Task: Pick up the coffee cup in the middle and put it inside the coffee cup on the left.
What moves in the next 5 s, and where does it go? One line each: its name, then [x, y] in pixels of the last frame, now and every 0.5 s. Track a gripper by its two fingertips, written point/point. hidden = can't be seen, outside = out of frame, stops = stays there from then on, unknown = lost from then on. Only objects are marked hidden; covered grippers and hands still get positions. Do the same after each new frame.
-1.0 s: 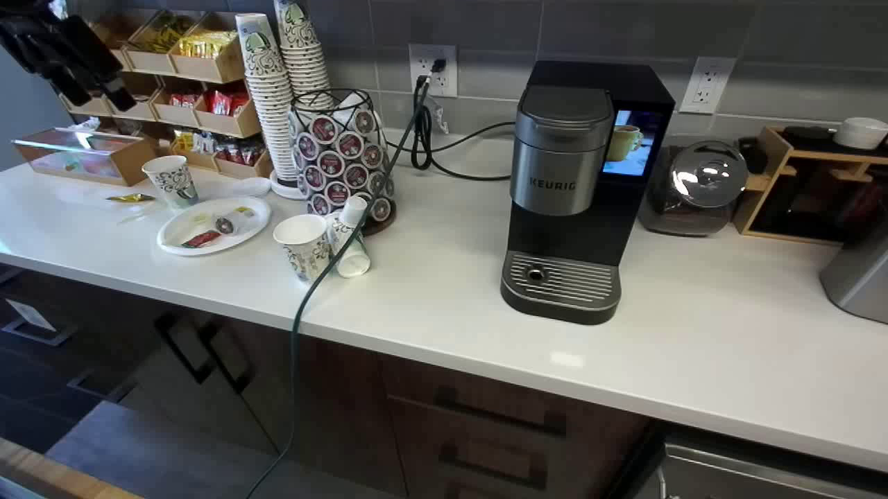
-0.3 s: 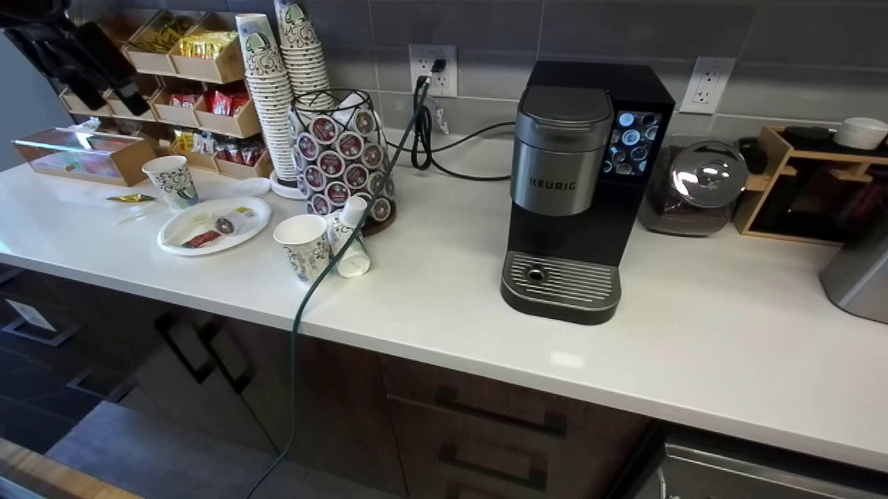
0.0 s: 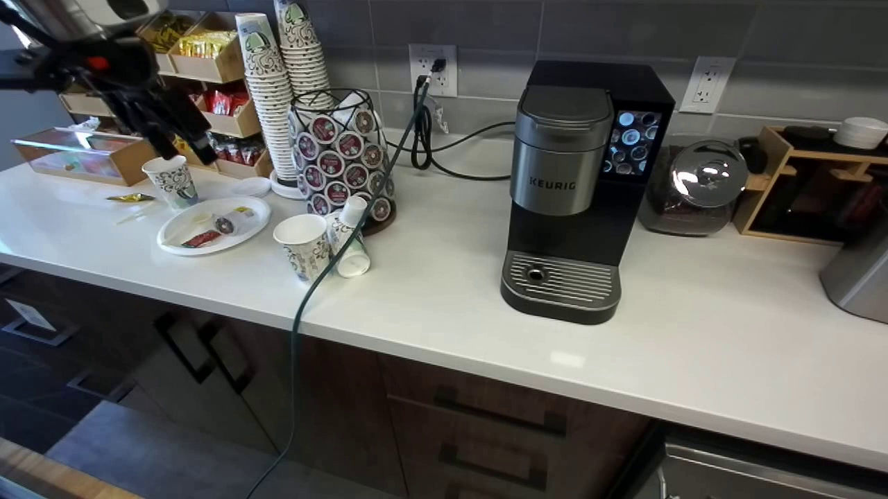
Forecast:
patterned paper coffee cup: [305, 248] [305, 248] [305, 248] [305, 248] [303, 248] [299, 247] [281, 237] [226, 200] [171, 163] [119, 130] [74, 103]
gripper: [213, 163]/[176, 160] [271, 228]/[237, 219] [277, 223]/[242, 215] [284, 222]/[257, 215] [299, 229]/[282, 225] [302, 226]/[301, 225] [268, 209]/[266, 209] [173, 166]/[171, 166] [171, 158]/[169, 158] [73, 104]/[71, 105] [42, 91]/[40, 92]

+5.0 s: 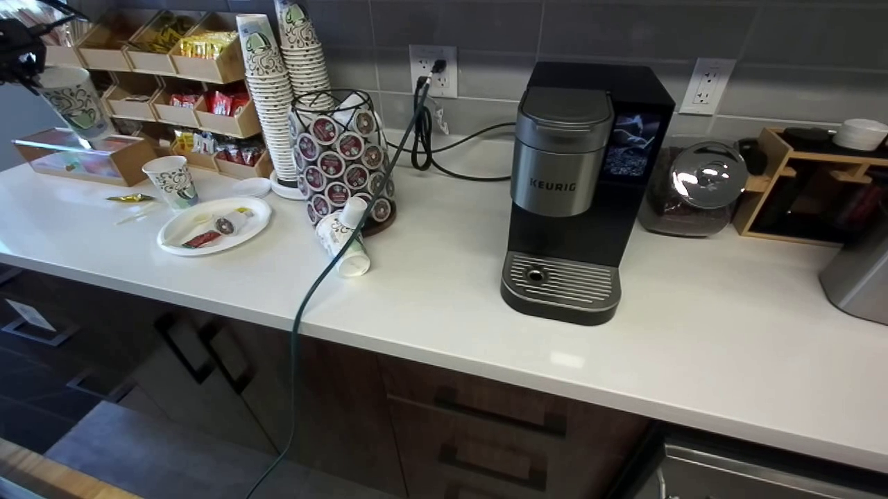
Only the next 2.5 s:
patterned paper coffee cup: [74, 103] [133, 123] [157, 139] [159, 145] [162, 151] [164, 157]
gripper: [42, 91]/[40, 92] [108, 114]/[106, 114] [131, 128]/[129, 129] [130, 131]/[128, 131] [128, 135]/[126, 136] [126, 133]/[116, 137]

